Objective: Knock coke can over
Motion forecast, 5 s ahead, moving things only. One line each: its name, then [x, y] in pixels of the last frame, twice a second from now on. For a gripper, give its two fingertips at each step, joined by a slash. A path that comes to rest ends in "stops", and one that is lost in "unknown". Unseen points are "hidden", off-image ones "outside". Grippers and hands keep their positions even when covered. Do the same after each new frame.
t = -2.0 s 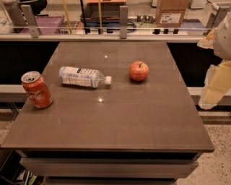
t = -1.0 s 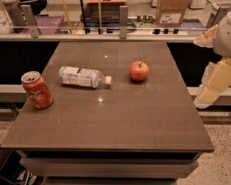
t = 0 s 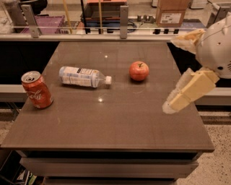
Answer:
robot gripper: [166, 109]/[172, 41] [141, 111]/[153, 45] [113, 111]/[130, 50] [92, 112]/[113, 53] [88, 112]/[108, 55] [78, 112]/[98, 59] [64, 112]/[88, 60] [50, 111]/[78, 62] [40, 111]/[69, 64] [29, 109]/[59, 64] [21, 108]/[51, 63]

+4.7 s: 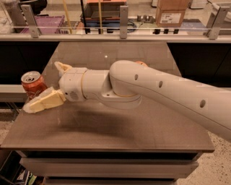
red coke can: [37, 90] [37, 90] [37, 90] [35, 92] [32, 94] [31, 94] [35, 91] [41, 89] [48, 90] [53, 94] [56, 95]
robot gripper: [26, 109]/[56, 64] [19, 108]/[48, 63] [14, 105]/[41, 65] [13, 98]/[32, 69] [13, 93]/[27, 72] [12, 93]/[24, 74] [15, 89]/[27, 71] [22, 86]/[34, 68] [29, 88]/[41, 69] [31, 93]/[44, 74] [33, 94]/[45, 75]

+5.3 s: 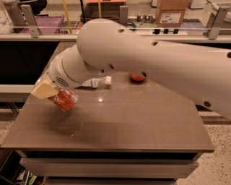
red coke can: [58, 94] [60, 94] [62, 96] [62, 96] [60, 98] [58, 99] [57, 101] [55, 102] [53, 102] stops
robot gripper: [34, 93]/[45, 75] [36, 94]/[47, 76] [38, 96]/[48, 78] [38, 100]/[47, 81] [38, 103]/[44, 84] [37, 106]/[43, 87] [35, 109]/[42, 89] [33, 110]/[40, 90] [31, 110]/[38, 90] [30, 110]/[38, 90] [29, 111]/[39, 88]

